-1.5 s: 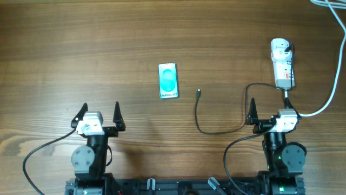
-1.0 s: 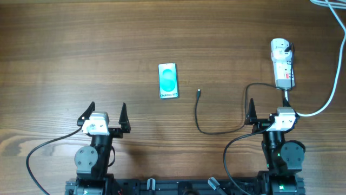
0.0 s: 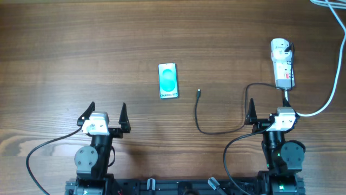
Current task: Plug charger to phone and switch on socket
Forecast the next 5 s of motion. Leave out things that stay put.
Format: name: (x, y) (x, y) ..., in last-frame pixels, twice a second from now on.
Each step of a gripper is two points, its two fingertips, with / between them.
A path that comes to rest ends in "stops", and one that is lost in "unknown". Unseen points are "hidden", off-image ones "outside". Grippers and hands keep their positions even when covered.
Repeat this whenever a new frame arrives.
robot's left gripper: (95, 103)/(124, 104) (95, 103)/(124, 104) (98, 102)/(127, 105) (99, 102)/(127, 105) (101, 97)/(130, 103) (99, 92)/(132, 107) (118, 76)/(143, 82) (144, 86)/(174, 84) (153, 79)/(181, 77) (155, 80)/(180, 76) (159, 78)/(184, 76)

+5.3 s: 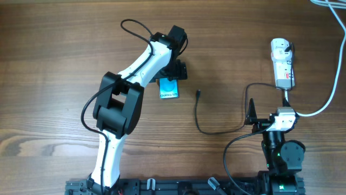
blue-screen smartphone: (168, 81) (168, 81) (168, 81) (168, 81) (172, 80) (177, 70) (171, 56) (165, 51) (158, 47) stops
robot's left gripper: (157, 80)/(180, 79) (157, 79)/(181, 78) (156, 82)/(179, 81) (159, 82)/(176, 81) (159, 85)/(176, 84) (175, 73)/(191, 66) (170, 61)/(174, 41) (168, 60)/(170, 37) (159, 56)/(158, 32) stops
robot's right gripper: (252, 99)/(282, 99) (252, 99)/(282, 99) (252, 99)/(282, 99) (252, 99)/(282, 99) (252, 99)/(282, 99) (252, 99)/(282, 99) (252, 99)/(282, 99) (252, 99)/(282, 99) (252, 99)/(282, 99) (252, 99)/(282, 99) (249, 99)/(275, 99)

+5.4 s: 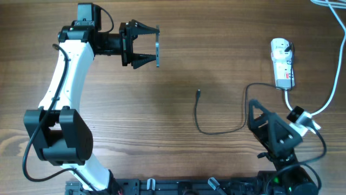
robot's right gripper: (269, 110)/(251, 99) (274, 92)/(293, 85) (253, 72)/(269, 76) (237, 78)/(256, 79) (156, 69)/(184, 62) (151, 57)/(176, 56) (154, 55)/(172, 54) (156, 51)/(165, 50) (161, 49)/(162, 49) (163, 44)/(164, 44) (164, 43)/(164, 44)

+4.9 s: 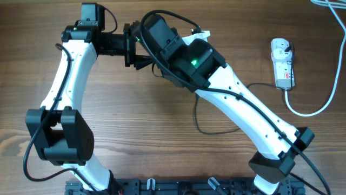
blue-screen smartphone: hidden hidden hidden hidden (156, 50) (158, 49) (158, 50) (158, 50) (151, 47) (138, 44) (137, 44)
robot's left gripper: (161, 57)/(162, 34) (161, 51)/(162, 41) (161, 49)/(161, 43) (161, 46)/(161, 46) (157, 50)/(157, 50) (161, 49)/(161, 48) (161, 49)/(161, 49) (161, 49)/(161, 49) (157, 48)/(157, 47) (141, 43)/(141, 42) (139, 43)/(139, 42)
robot's right gripper: (164, 43)/(164, 44) (163, 47)/(163, 47) (159, 47)/(160, 48) (161, 42)/(163, 55) (223, 44)/(252, 66) (224, 80)/(250, 93) (206, 84)/(229, 97) (194, 86)/(218, 94) (194, 96)/(209, 101) (193, 98)/(204, 101) (196, 98)/(203, 100)

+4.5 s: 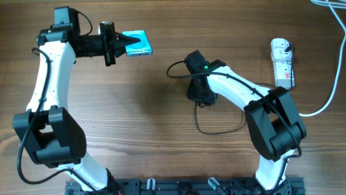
blue-screen smartphone: (137, 43) (137, 44) (137, 44) (137, 44) (137, 44) (144, 43) (152, 44) (155, 52) (164, 57) (170, 61) (170, 61)
black charger cable: (246, 102) (246, 102) (246, 102) (246, 102) (246, 102) (236, 104) (226, 107) (221, 108) (218, 99) stops
robot's left gripper: (140, 42)/(140, 42) (139, 43)/(139, 42) (139, 43)/(139, 43) (139, 43)/(139, 43) (139, 43)/(139, 43) (138, 39)/(138, 39) (151, 43)/(151, 43) (159, 55)/(159, 55) (166, 58)/(166, 58) (173, 61)/(173, 61) (173, 62)/(173, 62)
robot's right gripper: (194, 98)/(204, 101) (197, 98)/(202, 100) (199, 98)/(201, 99) (199, 99)/(201, 99) (200, 99)/(200, 99) (195, 99)/(196, 99) (170, 120)/(171, 119) (166, 120)/(166, 120) (165, 105)/(165, 104) (168, 100)/(169, 100) (168, 100)/(168, 100)

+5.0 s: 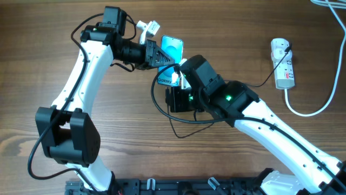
blue-screen smartphone: (170, 61) (170, 61) (170, 62) (170, 62) (170, 61) (169, 60) (167, 61) (166, 70) (170, 84) (177, 89) (176, 90)
black charger cable: (219, 98) (219, 98) (219, 98) (219, 98) (219, 98) (219, 97) (217, 97) (218, 100) (222, 107) (225, 108) (225, 109)
robot's left gripper: (173, 62)/(173, 62) (173, 63)/(173, 63) (173, 63)/(173, 63) (173, 63)/(173, 63) (173, 63)/(173, 63) (172, 62)/(172, 62) (172, 63)/(172, 63) (158, 69)/(159, 69) (174, 86)/(175, 86) (176, 90)/(183, 88) (164, 91)/(184, 86)
robot's right gripper: (168, 100)/(168, 100) (168, 100)/(168, 100) (168, 100)/(168, 100) (167, 100)/(168, 100) (167, 98)/(167, 98) (167, 96)/(167, 96) (165, 90)/(169, 91) (168, 104)/(194, 105) (174, 98)/(200, 102) (174, 98)/(200, 102) (179, 100)/(206, 104)

